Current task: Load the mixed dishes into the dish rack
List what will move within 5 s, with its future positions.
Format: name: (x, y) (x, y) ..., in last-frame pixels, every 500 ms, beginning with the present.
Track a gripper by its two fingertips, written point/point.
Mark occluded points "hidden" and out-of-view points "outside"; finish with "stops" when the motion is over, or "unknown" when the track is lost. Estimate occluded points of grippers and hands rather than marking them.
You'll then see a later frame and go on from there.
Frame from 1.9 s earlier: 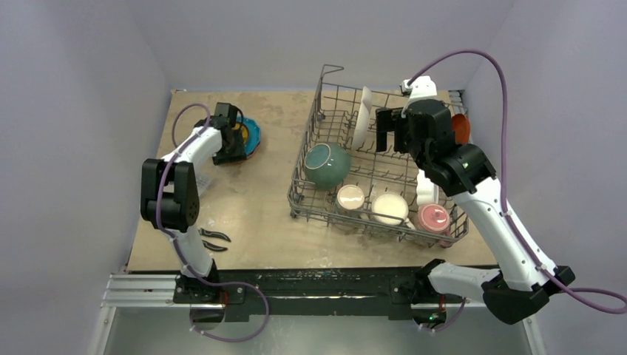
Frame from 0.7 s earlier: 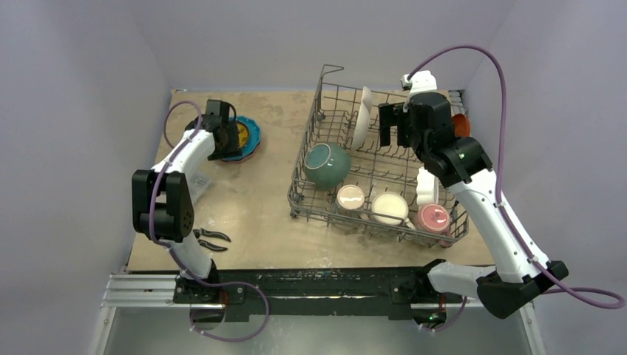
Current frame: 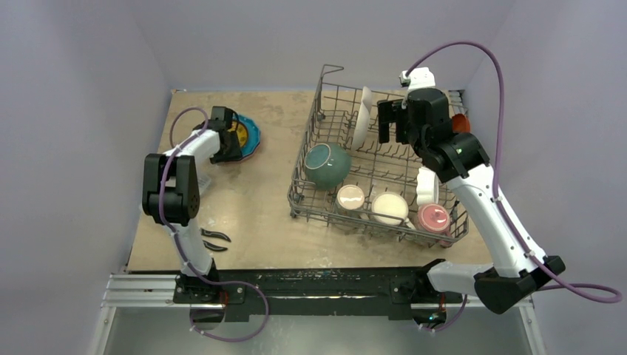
yellow patterned plate: (232, 132) (235, 130) (236, 121) (235, 106) (291, 89) (343, 119) (379, 145) (392, 155) (431, 130) hidden hidden
left gripper: (239, 154)/(223, 158) (234, 149)/(228, 152) (233, 135)/(229, 141) (233, 125)/(230, 130) (278, 115)/(275, 119) (323, 140)/(320, 144) (353, 161)/(351, 166) (365, 171)/(363, 176) (293, 110)/(322, 149) (258, 120)/(269, 156) (245, 132)/(246, 166)
right gripper: (383, 143)/(402, 143) (384, 143)/(403, 143) (391, 148)/(411, 149) (392, 157)/(413, 160) (370, 153)/(404, 171) (371, 160)/(399, 181) (381, 154)/(402, 174) (402, 161)/(410, 169) (436, 148)/(441, 153) (417, 140)/(425, 142) (419, 137)/(426, 139)

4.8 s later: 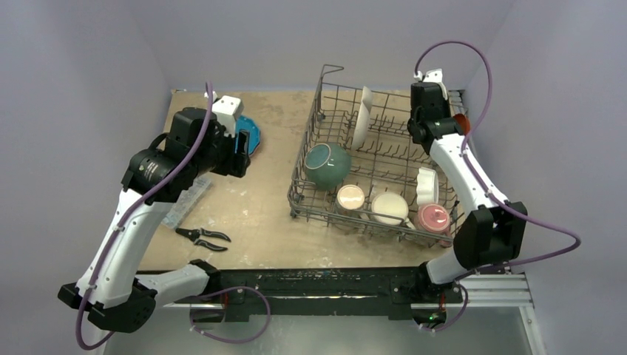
left gripper: (244, 131)/(246, 167) (247, 132)/(247, 166) (248, 132)/(247, 166) (250, 128)/(250, 162) (250, 126)/(250, 159) (247, 127)/(246, 159) (244, 128)/(242, 159) (240, 129)/(239, 160) (237, 131)/(235, 160) (234, 132)/(231, 160) (231, 133)/(228, 160)
right gripper: (418, 137)/(425, 139) (422, 136)/(429, 138) (424, 135)/(431, 137) (424, 134)/(437, 136) (422, 132)/(438, 134) (419, 131)/(436, 134) (415, 131)/(433, 135) (412, 130)/(431, 135) (408, 129)/(428, 135) (405, 129)/(426, 135) (401, 128)/(423, 135)

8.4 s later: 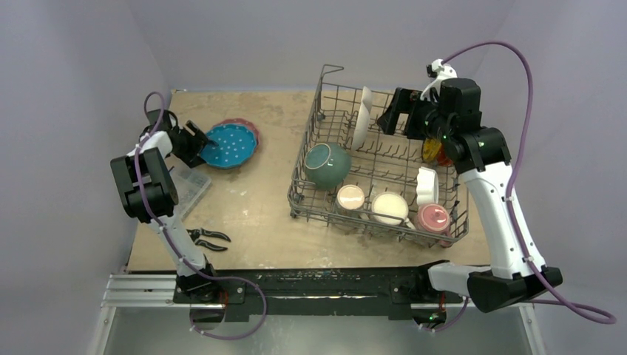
blue polka-dot plate: (227, 145) (229, 142) (240, 134) (256, 123) (272, 111) (315, 124) (339, 140) (355, 144) (393, 129) (423, 114) (422, 115)
left gripper: (210, 140)/(203, 162) (212, 144)/(208, 155) (222, 141)/(218, 146) (236, 131)/(231, 137) (249, 122)/(245, 128) (290, 130)/(286, 135) (314, 142)/(310, 147) (278, 117)/(311, 146) (257, 100)/(302, 139) (248, 98)/(289, 140) (243, 109)/(276, 151)
right gripper: (378, 124)/(406, 135) (377, 124)/(405, 136) (373, 129)/(401, 140) (365, 137)/(394, 146) (357, 146)/(388, 153) (347, 139)/(373, 148) (348, 149)/(359, 155) (360, 153)/(366, 158) (393, 144)/(399, 149) (420, 134)/(426, 138) (419, 130)/(426, 133)

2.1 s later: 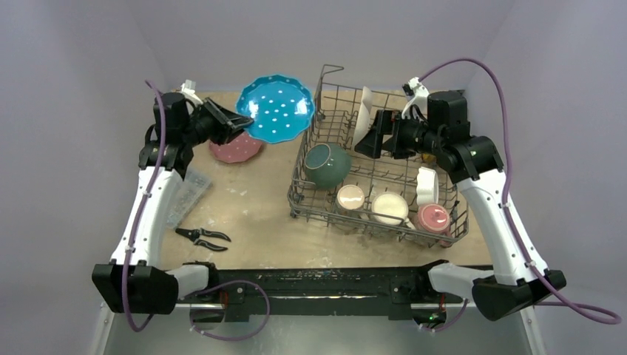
blue polka-dot plate: (275, 109) (327, 128) (343, 143) (358, 144) (403, 124) (423, 114) (421, 117) (418, 121) (416, 123) stops
left gripper: (253, 120)/(248, 126) (301, 133)/(297, 138) (317, 145)/(313, 150) (266, 108)/(310, 144) (255, 97)/(299, 137) (246, 102)/(284, 143) (244, 110)/(275, 151) (243, 112)/(273, 154) (242, 115)/(271, 155) (240, 117)/(269, 156) (238, 119)/(263, 155)
right gripper: (356, 148)/(386, 154) (344, 136)/(369, 146) (350, 153)/(356, 158) (363, 153)/(369, 158) (402, 141)/(408, 146) (420, 133)/(426, 136) (418, 130)/(424, 133) (414, 129)/(421, 132) (408, 128)/(419, 132) (401, 129)/(416, 134) (399, 130)/(415, 134)

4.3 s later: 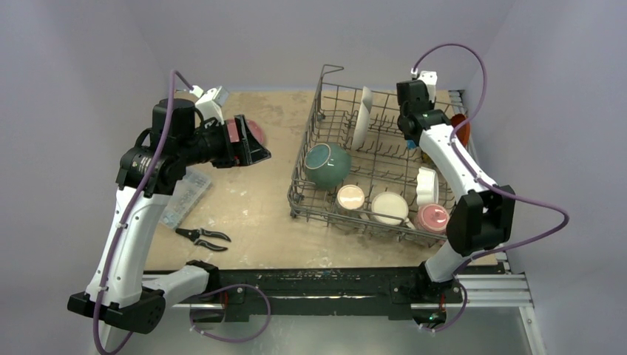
left gripper: (241, 116)/(270, 156) (239, 118)/(265, 155) (236, 121)/(260, 154) (234, 123)/(254, 153) (231, 126)/(249, 152) (229, 128)/(244, 152) (226, 131)/(238, 151) (224, 133)/(233, 150) (222, 136)/(228, 149) (219, 138)/(222, 148) (217, 141)/(217, 147)
right gripper: (402, 128)/(416, 133) (400, 129)/(416, 134) (398, 130)/(415, 134) (396, 131)/(414, 135) (395, 132)/(413, 135) (393, 133)/(412, 136) (391, 134)/(411, 136) (389, 135)/(410, 137) (388, 136)/(409, 137) stops

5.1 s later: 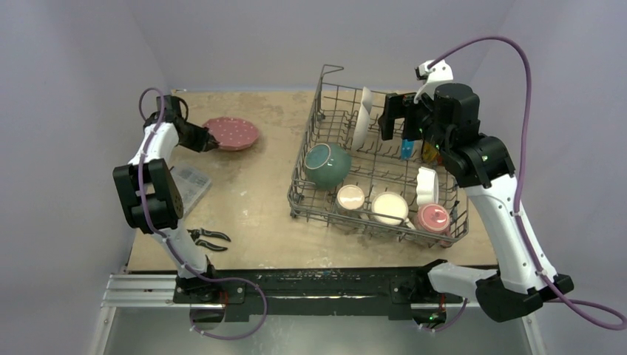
pink polka-dot plate: (230, 133) (232, 136) (234, 138) (235, 140) (233, 135) (236, 136) (236, 136) (236, 136) (237, 135) (242, 145) (255, 183)
left gripper: (218, 141)/(218, 147) (219, 136)/(218, 141) (221, 130)/(218, 136) (223, 126)/(218, 132) (232, 134)/(222, 151) (233, 145)/(224, 165) (234, 149)/(231, 162) (234, 151)/(233, 162) (233, 151)/(232, 161) (229, 157)/(228, 164) (234, 189)/(232, 197)
right gripper: (384, 138)/(408, 138) (381, 140)/(405, 140) (379, 142)/(403, 142) (376, 143)/(401, 144) (376, 144)/(400, 144) (373, 144)/(397, 144) (372, 143)/(395, 143) (371, 143)/(395, 143) (372, 142)/(395, 142) (371, 144)/(394, 144) (367, 150)/(392, 151)

